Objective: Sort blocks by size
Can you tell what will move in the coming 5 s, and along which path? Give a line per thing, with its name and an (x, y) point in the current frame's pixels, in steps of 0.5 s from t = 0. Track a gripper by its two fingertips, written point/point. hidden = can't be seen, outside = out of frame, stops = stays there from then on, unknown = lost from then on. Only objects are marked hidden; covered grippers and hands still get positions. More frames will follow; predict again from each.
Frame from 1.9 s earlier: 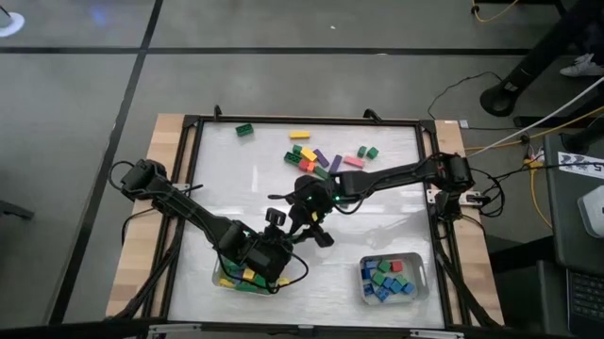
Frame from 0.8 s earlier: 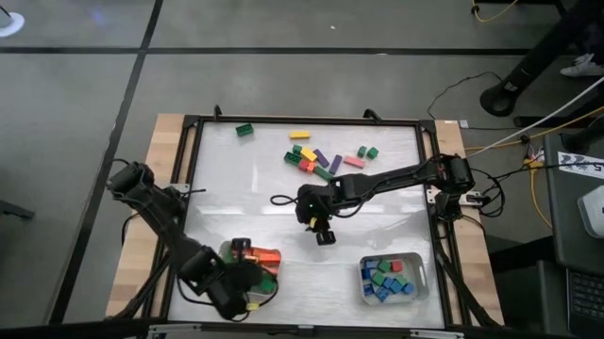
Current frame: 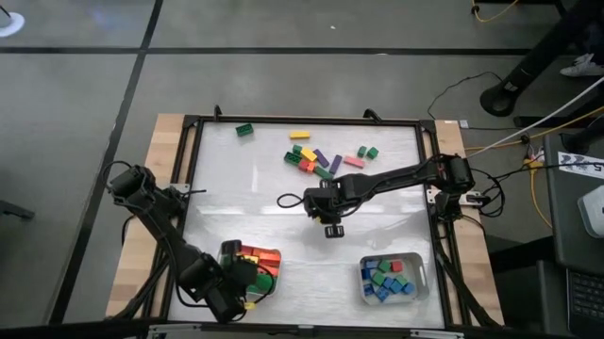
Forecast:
robot's left gripper: (251, 269)/(251, 281) (254, 265)/(253, 277) (254, 261)/(254, 273) (253, 256)/(253, 268) (254, 256)/(253, 268) (263, 238)/(262, 249) (257, 193)/(258, 205) (254, 163)/(256, 174) (262, 152)/(263, 163) (257, 130)/(261, 140) (252, 117)/(257, 125)
robot's right gripper: (324, 217)/(324, 209) (341, 198)/(342, 191) (339, 199)/(342, 187) (344, 208)/(346, 194) (344, 206)/(347, 193) (343, 211)/(344, 205) (340, 233)/(341, 228) (341, 251)/(341, 248) (386, 272)/(384, 264) (397, 282)/(395, 265) (396, 282)/(394, 263)

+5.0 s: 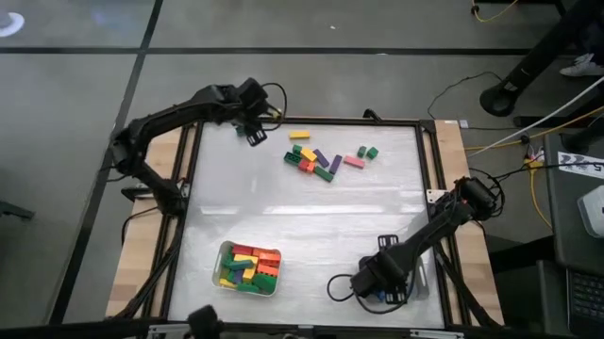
robot's left gripper: (252, 117)/(257, 125) (244, 121)/(248, 128) (241, 122)/(245, 129) (248, 124)/(252, 131) (249, 122)/(252, 129) (245, 123)/(249, 129) (241, 128)/(245, 135) (240, 128)/(244, 135) (239, 126)/(245, 135) (242, 135)/(246, 143) (245, 134)/(252, 141)

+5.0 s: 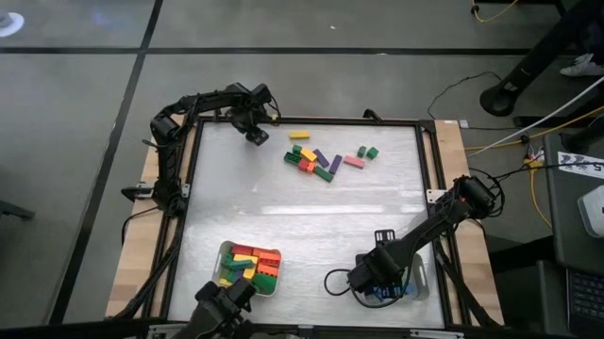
robot's left gripper: (245, 134)/(252, 141) (251, 129)/(260, 134) (252, 133)/(258, 137) (256, 140)/(260, 143) (240, 194)/(242, 200) (230, 243)/(233, 251) (231, 253)/(237, 262) (236, 254)/(240, 267) (238, 255)/(242, 267) (251, 237)/(256, 248) (284, 200)/(287, 212)
robot's right gripper: (392, 275)/(389, 256) (391, 276)/(389, 257) (391, 267)/(387, 248) (367, 231)/(363, 212) (357, 186)/(360, 171) (364, 162)/(372, 149) (370, 159)/(379, 148) (369, 157)/(378, 147) (367, 160)/(375, 152) (375, 167)/(379, 163) (372, 199)/(374, 193)

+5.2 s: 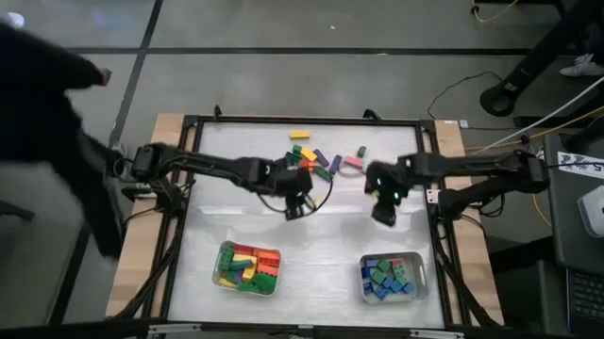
green cube: hidden (381, 275) (378, 291) stops
small orange brick: (310, 167) hidden hidden hidden hidden hidden hidden hidden hidden (346, 215) (365, 259)
robot's left gripper: (302, 185)/(304, 196) (305, 169)/(308, 179) (310, 171)/(312, 182) (312, 169)/(311, 178) (316, 162)/(315, 172) (312, 154)/(317, 163) (309, 152)/(315, 159) (306, 158)/(311, 163) (319, 162)/(323, 169) (349, 213)/(350, 221) (367, 258)/(367, 268)
robot's right gripper: (375, 217)/(376, 210) (388, 269)/(385, 258) (378, 263)/(375, 251) (371, 254)/(370, 242) (372, 254)/(369, 242) (372, 253)/(369, 242) (374, 253)/(370, 241) (374, 252)/(370, 240) (373, 248)/(370, 236) (386, 229)/(383, 218) (384, 203)/(383, 192)

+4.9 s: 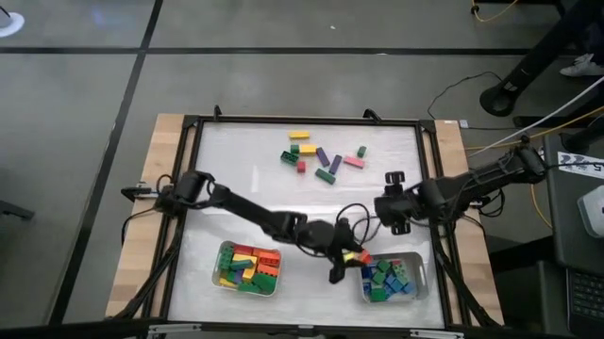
small orange brick: (365, 257) (366, 266) (374, 267) (381, 268) stops
pink long block: (354, 162) (354, 162) (354, 162) (354, 162) (354, 162) (354, 162) (354, 162) (354, 162) (351, 169) (348, 174) (348, 174)
robot's left gripper: (366, 253)/(365, 263) (367, 261)/(367, 272) (367, 253)/(366, 266) (339, 216)/(339, 225) (323, 188)/(324, 196) (323, 187)/(323, 196) (323, 187)/(323, 196) (321, 188)/(321, 197) (312, 182)/(313, 190) (302, 167)/(303, 175) (303, 156)/(304, 164)
robot's right gripper: (384, 207)/(383, 196) (380, 184)/(381, 173) (368, 152)/(373, 144) (361, 148)/(370, 145) (358, 145)/(366, 146) (361, 147)/(371, 148) (358, 149)/(367, 150) (358, 153)/(366, 154) (351, 162)/(357, 161) (350, 178)/(353, 177) (377, 234)/(377, 228)

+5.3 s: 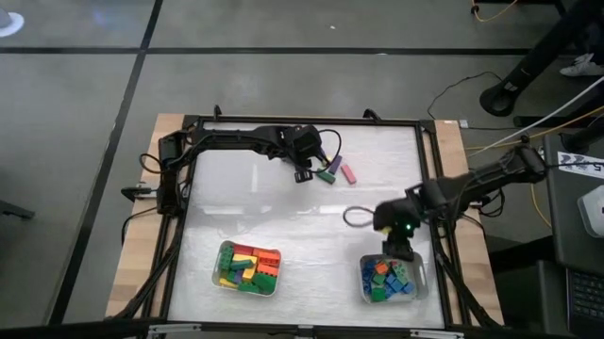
small orange brick: (381, 268) (374, 263) stops
red cube: hidden hidden hidden hidden hidden (304, 169) (314, 176) (333, 201) (358, 249) (370, 274) (372, 273)
robot's left gripper: (308, 152)/(310, 160) (307, 157)/(308, 165) (305, 162)/(305, 170) (305, 157)/(306, 164) (303, 156)/(304, 168) (302, 161)/(302, 172) (305, 166)/(305, 173) (333, 196)/(332, 202) (364, 247)/(362, 256) (370, 274)/(367, 284) (369, 257)/(366, 272)
robot's right gripper: (388, 254)/(387, 246) (395, 271)/(395, 257) (393, 270)/(393, 255) (392, 268)/(392, 254) (392, 268)/(392, 254) (391, 267)/(392, 253) (390, 266)/(390, 251) (383, 255)/(382, 240) (385, 222)/(386, 207) (380, 214)/(383, 199) (373, 211)/(377, 196)

